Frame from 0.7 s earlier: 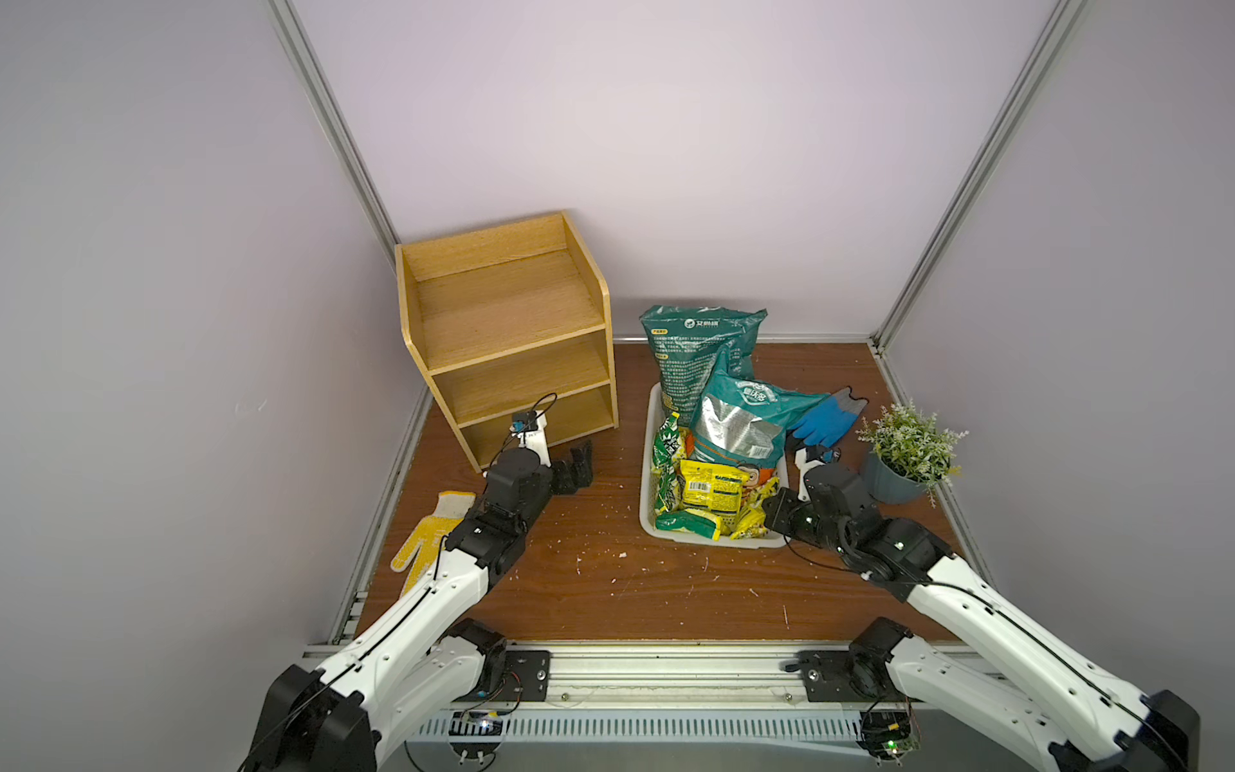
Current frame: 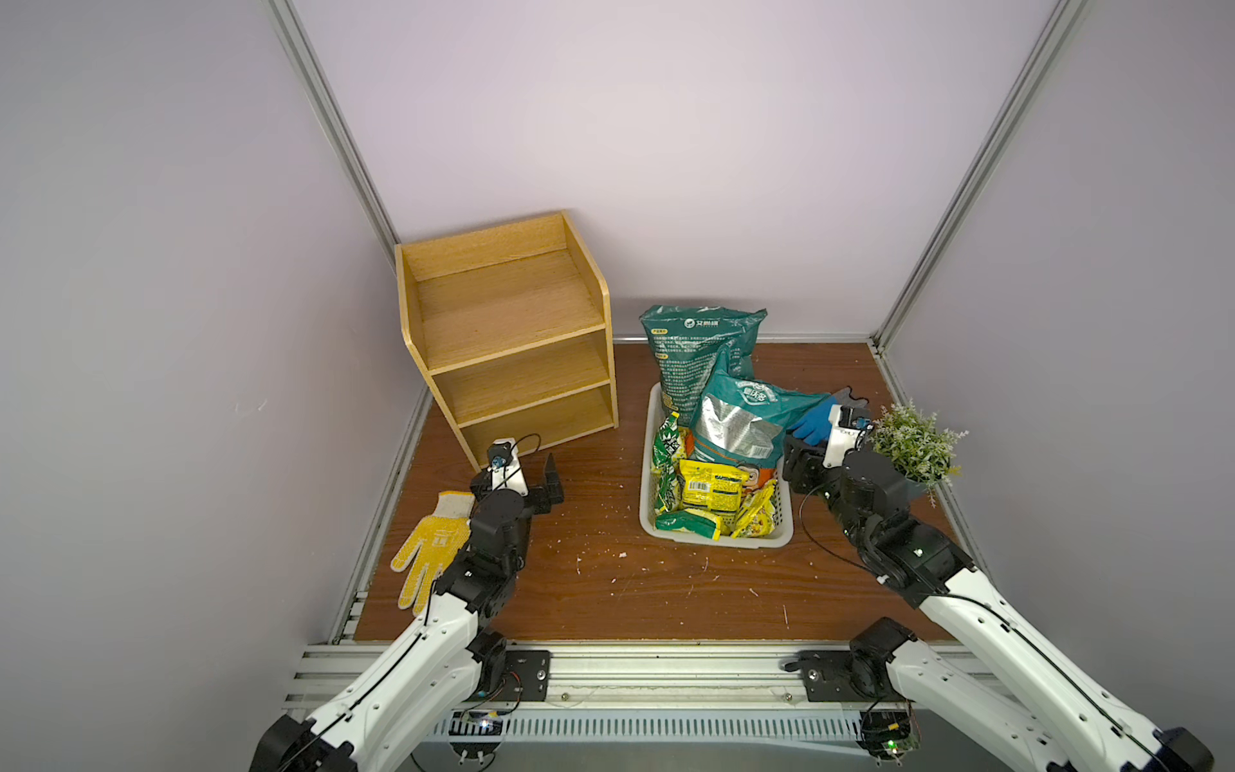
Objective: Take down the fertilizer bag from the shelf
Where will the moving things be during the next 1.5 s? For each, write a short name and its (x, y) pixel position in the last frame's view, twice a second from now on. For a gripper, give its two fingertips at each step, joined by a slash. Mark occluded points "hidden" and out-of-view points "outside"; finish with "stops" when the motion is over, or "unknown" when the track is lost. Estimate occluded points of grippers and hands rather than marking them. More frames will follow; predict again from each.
robot's left gripper: (500, 460)/(550, 454) (475, 460)/(523, 453) (478, 455)/(524, 449) (478, 449)/(525, 444)
robot's right gripper: (784, 436)/(817, 440) (830, 443)/(866, 452) (796, 446)/(839, 445) (799, 450)/(844, 449)

